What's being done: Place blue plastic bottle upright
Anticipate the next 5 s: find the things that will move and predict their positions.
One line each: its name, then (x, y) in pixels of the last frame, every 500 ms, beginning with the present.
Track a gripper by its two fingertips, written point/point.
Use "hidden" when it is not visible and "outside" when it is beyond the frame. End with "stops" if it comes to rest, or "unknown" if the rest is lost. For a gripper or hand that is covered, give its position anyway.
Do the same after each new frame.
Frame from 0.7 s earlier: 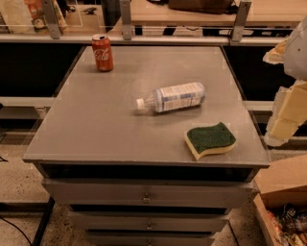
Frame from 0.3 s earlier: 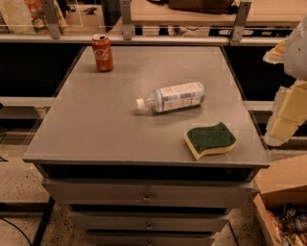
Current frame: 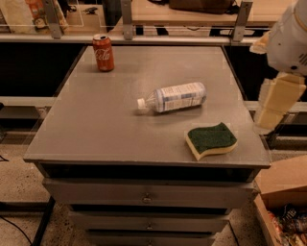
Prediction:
clear plastic bottle with blue and white label: (173, 98) (173, 98) (173, 98) (173, 98) (173, 98) (173, 98) (173, 98) (172, 99) (167, 102) (163, 100) (160, 85)
robot gripper with yellow fingers: (260, 132)/(264, 90) (233, 111)/(229, 80) (208, 102)/(201, 79) (194, 104)/(187, 82) (186, 108)/(179, 86) (181, 113)/(175, 90) (176, 113)/(172, 93) (169, 111)/(168, 95) (164, 112)/(163, 98) (160, 111)/(160, 96) (157, 95)/(155, 80)

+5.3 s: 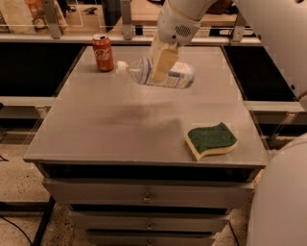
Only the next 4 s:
clear plastic bottle with blue and white label: (158, 74) (153, 61) (150, 56) (148, 60) (149, 67) (151, 71) (152, 75) (153, 74) (153, 73)
robot gripper with yellow fingers: (154, 83)/(152, 68) (148, 68)/(146, 55) (143, 62)/(145, 45) (141, 66)/(146, 49) (142, 72)/(148, 56) (145, 75)/(151, 61) (148, 79)/(153, 66) (153, 82)/(158, 65) (163, 92)/(166, 60)

